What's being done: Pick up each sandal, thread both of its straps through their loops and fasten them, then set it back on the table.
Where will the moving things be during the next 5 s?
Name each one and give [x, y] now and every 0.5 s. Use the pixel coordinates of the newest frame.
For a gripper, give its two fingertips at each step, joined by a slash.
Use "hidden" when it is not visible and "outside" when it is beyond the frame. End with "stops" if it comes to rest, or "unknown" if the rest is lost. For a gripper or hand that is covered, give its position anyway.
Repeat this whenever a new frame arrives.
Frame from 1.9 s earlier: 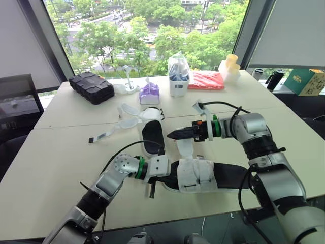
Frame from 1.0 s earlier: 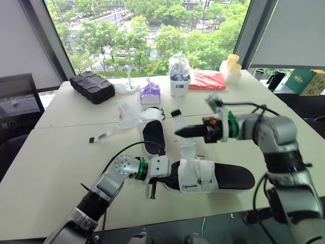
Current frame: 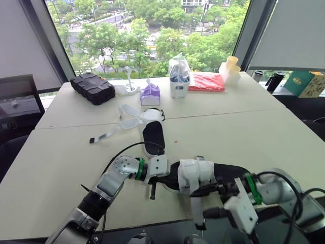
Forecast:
white strapped sandal with black insole: [207, 176] [210, 178] [213, 179] stops
left gripper: [184, 179]/[184, 181] [186, 181]/[186, 184] [189, 184]/[189, 187] stops
right gripper: [190, 195]/[201, 215] [221, 194]/[230, 228] [199, 206]/[197, 224] [186, 216]/[184, 219] [190, 186]/[189, 188] [189, 173]/[188, 175] [190, 177]/[189, 179] [188, 178]/[187, 180] stops

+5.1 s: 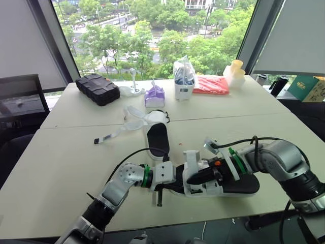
right gripper: [187, 180]/[186, 182] [190, 184]/[189, 186] [190, 186]/[189, 193] [189, 184]/[188, 195] [185, 179]/[184, 183] [186, 182]/[184, 185] [201, 175]/[201, 192] [204, 189]/[202, 211] [203, 195]/[199, 218] [199, 194]/[196, 217] [194, 201]/[193, 204]

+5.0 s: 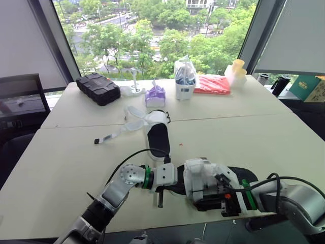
right gripper: [194, 201]/[193, 204] [206, 233]/[205, 235] [195, 201]/[194, 203] [184, 169]/[183, 170] [181, 163]/[179, 164] [179, 163]/[177, 165] [181, 159]/[179, 161] [186, 151]/[184, 153] [189, 154]/[187, 156] [194, 146]/[188, 160] [211, 140]/[208, 162]

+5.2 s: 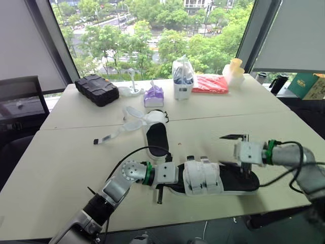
white strapped sandal with black insole: [211, 178] [206, 175] [212, 159] [221, 139] [224, 127] [222, 127] [224, 129] [226, 129] [229, 130] [231, 131] [233, 131]
white strapped sandal with black insole: [156, 132] [150, 132] [147, 131] [146, 130] [143, 129] [141, 130] [145, 129] [147, 129] [147, 128] [152, 129] [158, 145]
left gripper: [190, 185]/[190, 188] [179, 177]/[179, 179] [165, 167]/[165, 169] [151, 157]/[151, 159] [150, 146]/[150, 148] [149, 143]/[150, 145] [145, 118]/[154, 127] [147, 109]/[156, 118] [148, 103]/[157, 111] [159, 109]/[162, 114] [173, 133]/[171, 138]
right gripper: [219, 138]/[218, 162] [199, 153]/[205, 169] [200, 140]/[202, 151] [206, 120]/[201, 128] [218, 105]/[211, 110] [222, 104]/[208, 111] [205, 139]/[197, 160] [204, 133]/[194, 153] [205, 129]/[193, 148] [208, 127]/[196, 147] [211, 127]/[199, 147]

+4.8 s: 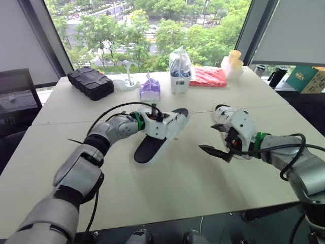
white strapped sandal with black insole: [233, 131] [234, 132] [233, 131] [232, 131] [229, 129] [225, 128] [222, 127] stops
white strapped sandal with black insole: [161, 133] [154, 164] [154, 162] [155, 161] [153, 161] [151, 161] [149, 161] stops
left gripper: [173, 118]/[172, 124] [174, 157]/[171, 160] [172, 152]/[165, 160] [170, 148]/[159, 160] [165, 143]/[158, 151] [161, 137]/[157, 143] [157, 132]/[156, 135] [139, 118]/[138, 122] [121, 103]/[120, 109] [137, 109]/[133, 115] [144, 117]/[137, 126]
right gripper: [210, 127]/[198, 146] [213, 128]/[201, 148] [207, 130]/[196, 150] [202, 132]/[192, 153] [190, 143]/[184, 158] [179, 154]/[175, 162] [167, 164]/[167, 167] [166, 164]/[166, 167] stops

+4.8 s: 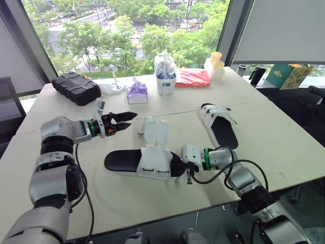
left gripper: [138, 114]/[131, 124] [152, 122]/[146, 130] [159, 115]/[153, 128] [159, 106]/[152, 119] [156, 99]/[151, 108] [155, 96]/[153, 100] [155, 134]/[154, 138] [155, 170]/[149, 180] [148, 164]/[137, 188] [136, 173]/[136, 196] [141, 191]/[143, 209]

